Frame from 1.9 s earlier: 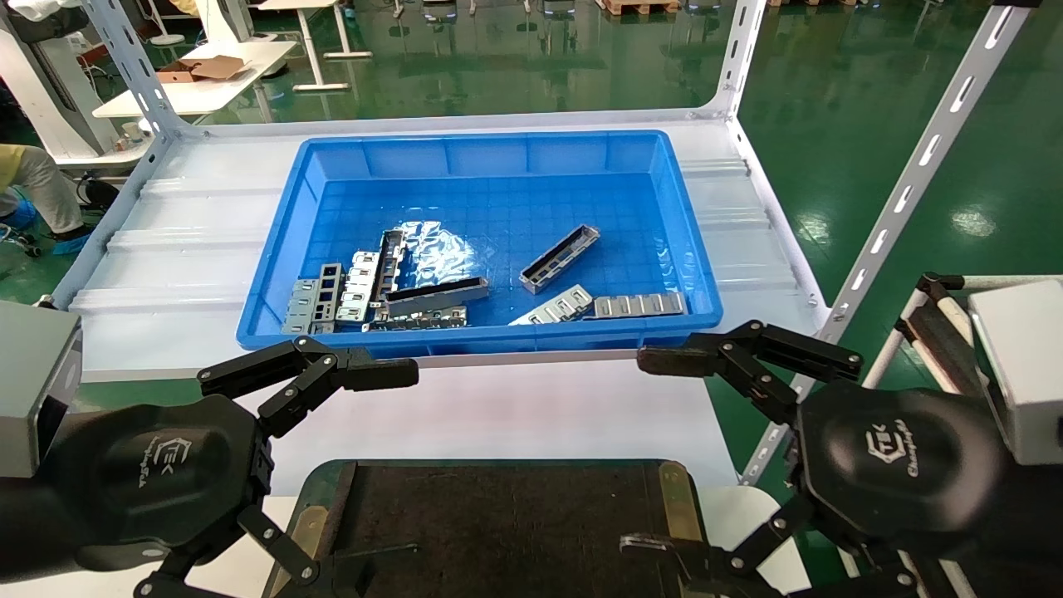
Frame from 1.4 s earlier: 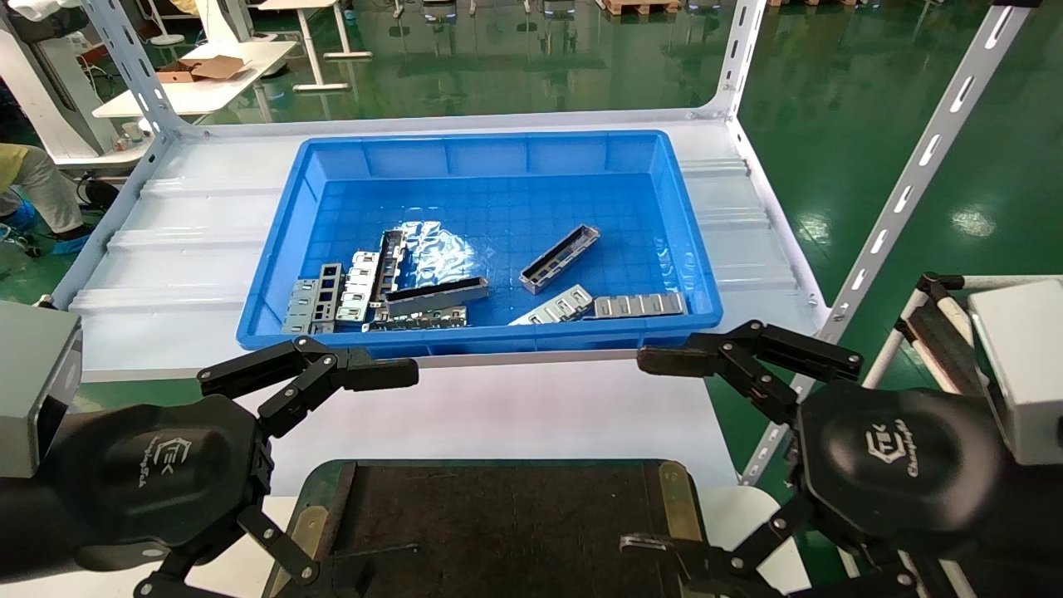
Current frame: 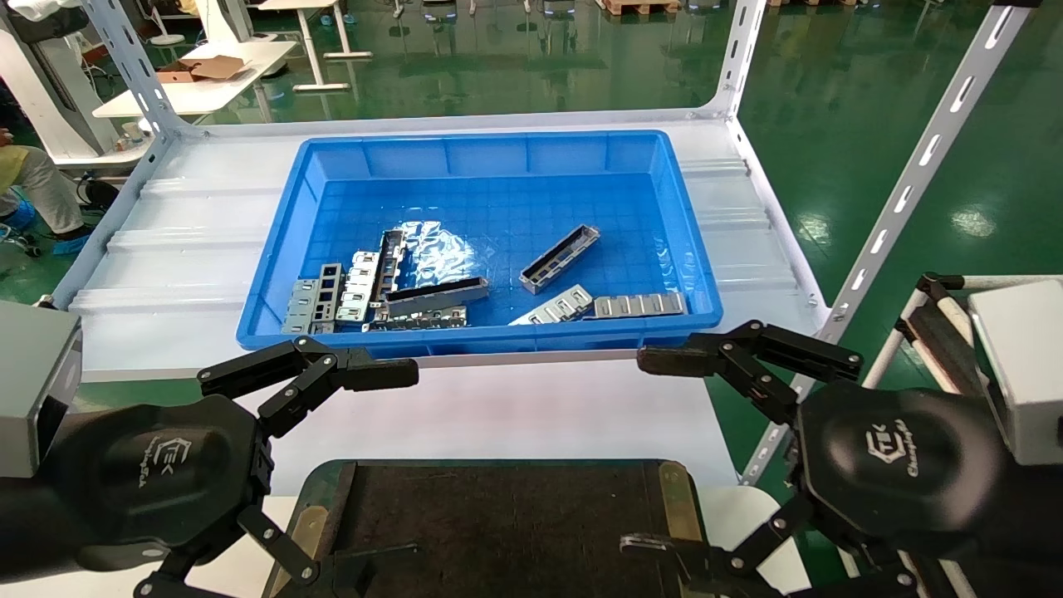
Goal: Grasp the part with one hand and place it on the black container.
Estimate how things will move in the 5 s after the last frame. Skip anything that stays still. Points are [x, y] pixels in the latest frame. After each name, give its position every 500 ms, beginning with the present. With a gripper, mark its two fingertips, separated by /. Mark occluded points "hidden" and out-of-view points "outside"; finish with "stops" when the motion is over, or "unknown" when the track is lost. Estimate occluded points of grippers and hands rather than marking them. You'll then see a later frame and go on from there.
long metal connector cage: [560, 259] [560, 259] [560, 259] [560, 259] [560, 259] [560, 259] [560, 259] [560, 259] [563, 249] [569, 223] [576, 198]
robot's left gripper: [360, 524]/[365, 375] [404, 433]/[392, 312] [494, 313]/[462, 228] [557, 240]/[516, 180] [573, 232]/[530, 185] [569, 242]/[525, 198] [559, 253]/[516, 215] [556, 266]/[522, 238] [541, 265]/[525, 252] [543, 245]/[532, 236] [543, 212]/[533, 201]
robot's right gripper: [645, 520]/[653, 378] [645, 520]/[653, 378] [645, 520]/[653, 378] [645, 520]/[653, 378] [645, 520]/[653, 378] [645, 520]/[653, 378] [643, 517]/[652, 379] [633, 499]/[641, 390] [622, 465]/[626, 416] [620, 446]/[622, 434] [621, 443]/[621, 436]

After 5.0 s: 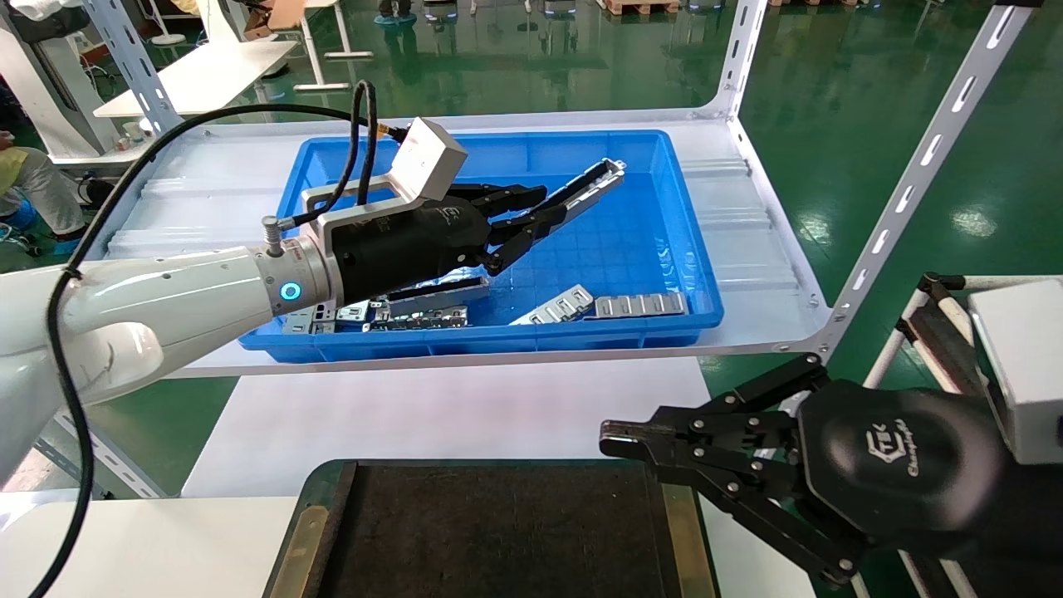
long metal connector cage: [576, 198] [596, 296] [592, 457] [569, 519] [546, 506] [544, 496] [550, 500] [553, 505] [559, 512] stops
robot's left gripper: [543, 212]/[533, 201] [544, 286]/[536, 270] [550, 471]/[542, 453] [549, 546]/[539, 533] [533, 521]/[520, 516] [533, 508]/[520, 507] [540, 512]/[528, 513] [543, 518]/[530, 519] [550, 517]/[532, 519] [557, 513]/[520, 507] [546, 554]/[498, 524]
robot's right gripper: [621, 443]/[621, 436] [621, 443]/[621, 436] [621, 443]/[621, 436] [621, 443]/[621, 436] [621, 443]/[621, 436] [621, 443]/[621, 436] [621, 443]/[621, 436] [621, 443]/[621, 436] [620, 451]/[623, 428] [625, 481]/[632, 404] [638, 510]/[647, 384]

